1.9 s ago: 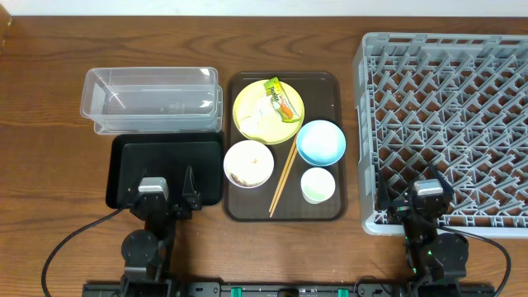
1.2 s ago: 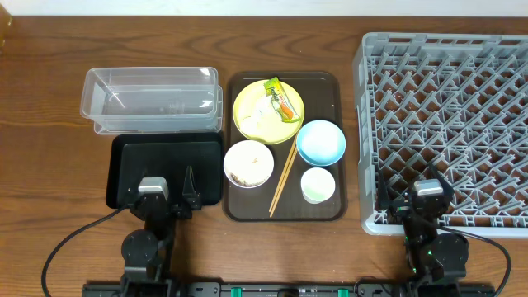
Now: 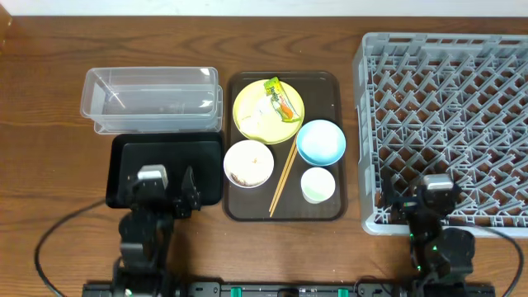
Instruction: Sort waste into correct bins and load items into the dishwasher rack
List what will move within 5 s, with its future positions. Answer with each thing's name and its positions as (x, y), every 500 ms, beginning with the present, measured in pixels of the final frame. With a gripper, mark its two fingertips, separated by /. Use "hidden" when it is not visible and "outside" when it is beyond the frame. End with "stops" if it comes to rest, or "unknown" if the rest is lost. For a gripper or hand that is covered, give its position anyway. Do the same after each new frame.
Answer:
crumpled white napkin: (256, 114) (256, 114) (256, 114) (256, 114) (256, 114) (257, 96) (216, 99) hidden (185, 106) stops
robot's left gripper: (151, 170)/(192, 170) (160, 156)/(201, 155) (183, 112)/(221, 115) (243, 93)/(274, 105) (252, 113)/(270, 120) (260, 115)/(261, 115) (204, 83)/(207, 83) (199, 75)/(229, 65) (256, 85)/(288, 86) (270, 101)/(299, 102) (287, 107)/(292, 107)
robot's right gripper: (387, 168)/(434, 165) (386, 158)/(432, 155) (381, 150)/(426, 146) stops

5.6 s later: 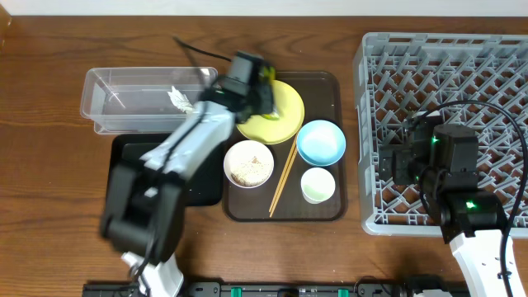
green and orange snack wrapper: (269, 92) hidden hidden hidden hidden (179, 100) stops
pinkish white bowl: (248, 163) (248, 163) (248, 163) (248, 163) (248, 163) (248, 163) (250, 163) (249, 161) (240, 158) (221, 155) (202, 158)
leftover rice: (249, 171) (249, 171) (249, 171) (249, 171) (249, 171) (249, 171) (251, 170) (250, 168) (241, 165) (217, 167) (189, 178)
robot's left gripper: (268, 97)/(268, 97) (183, 86)/(184, 86) (159, 101)/(188, 83) (216, 133)/(254, 129) (255, 146)/(290, 150) (267, 161)/(288, 164) (277, 163)/(290, 165) (280, 166)/(283, 166) (275, 168)/(276, 168) (235, 141)/(235, 141) (197, 148)/(197, 147)

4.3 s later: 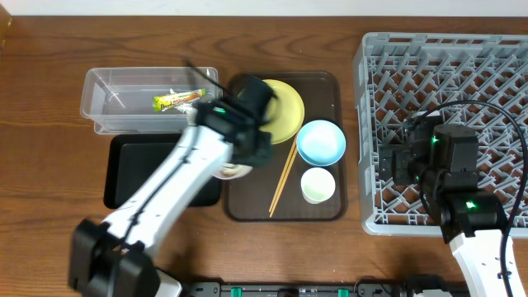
pinkish white bowl: (229, 154) (211, 157) (193, 159) (187, 150) (183, 143) (177, 144) (173, 146) (172, 145) (172, 144) (169, 143) (184, 142)
leftover rice: (230, 163) (202, 173) (177, 182) (180, 180) stops
robot's left gripper: (258, 154)/(259, 154) (210, 143)/(211, 143) (189, 146)/(189, 146) (180, 139)/(180, 138) (175, 133)/(175, 132) (169, 132)/(169, 131) (160, 133)/(160, 133) (159, 131)/(159, 130) (157, 127)/(156, 126) (157, 129)/(157, 129) (177, 129)/(177, 129)

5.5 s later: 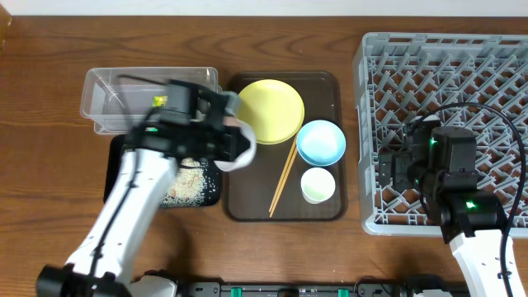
pinkish white bowl: (231, 145) (259, 167) stops
white cup: (318, 185) (318, 185) (318, 185) (314, 184) (309, 184) (279, 98) (311, 115) (319, 121) (321, 123) (339, 124) (402, 134)
robot's left gripper: (252, 143)/(252, 143) (281, 172)/(283, 173) (278, 151)/(296, 160) (302, 169)/(319, 179) (305, 178)/(306, 179) (270, 97)/(271, 97) (305, 122)/(306, 122) (314, 131)/(314, 130) (313, 132)/(315, 130) (279, 124)/(288, 123) (206, 124)/(216, 122)
robot's right gripper: (381, 156)/(425, 152) (381, 156)/(425, 152) (381, 156)/(425, 152) (381, 156)/(425, 152) (381, 155)/(425, 151) (357, 141)/(395, 132) (318, 141)/(333, 116) (319, 140)/(322, 115) (319, 136)/(322, 119) (329, 128)/(340, 120) (401, 133)/(426, 133)

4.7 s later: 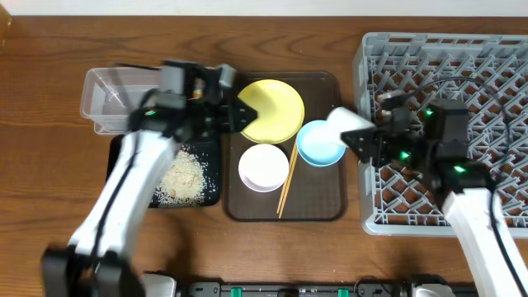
white cup: (351, 126) (436, 139) (434, 152) (433, 165) (432, 161) hidden (436, 158) (436, 158) (435, 158) (435, 158) hidden
light blue bowl: (321, 143) (321, 143) (321, 143) (321, 143) (321, 143) (321, 143) (321, 143) (324, 128) (363, 83) (422, 47) (423, 53)
robot's left gripper: (248, 115)/(258, 114) (196, 123)/(207, 121) (194, 124)/(205, 122) (194, 124)/(205, 122) (192, 126)/(206, 124) (192, 128)/(206, 125) (192, 129)/(207, 127) (192, 130)/(207, 127) stops
robot's right gripper: (347, 134)/(364, 129) (427, 144)/(454, 148) (435, 149)/(461, 154) (423, 156)/(460, 164) (411, 114)/(452, 121) (333, 114)/(354, 105) (320, 132)/(337, 123) (336, 129)/(336, 129) (397, 66)/(397, 66) (461, 31)/(461, 31) (435, 54)/(435, 54)

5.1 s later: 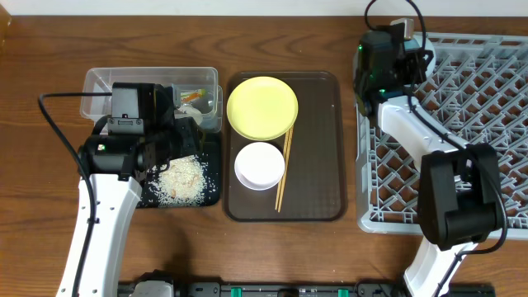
pinkish white bowl: (259, 166) (259, 166) (259, 166) (259, 166) (259, 166) (259, 166) (259, 166) (266, 161) (275, 154) (368, 79) (465, 45)
light blue bowl: (417, 56) (415, 58) (414, 56) (417, 55) (408, 60) (393, 73) (390, 76) stops
robot's left gripper: (192, 134)/(206, 131) (192, 134)/(206, 131) (192, 135)/(206, 132) (192, 135)/(206, 132) (192, 135)/(206, 132) (192, 136)/(207, 133) (176, 149)/(194, 145) (142, 161)/(164, 151) stops
robot's right gripper: (431, 54)/(431, 54) (425, 56)/(425, 55) (425, 52)/(425, 52) (432, 52)/(432, 52) (417, 63)/(419, 63) (388, 82)/(399, 79) (319, 100)/(342, 92) (273, 159)/(288, 152) (290, 159)/(290, 159) (408, 63)/(408, 63) (502, 42)/(502, 42)

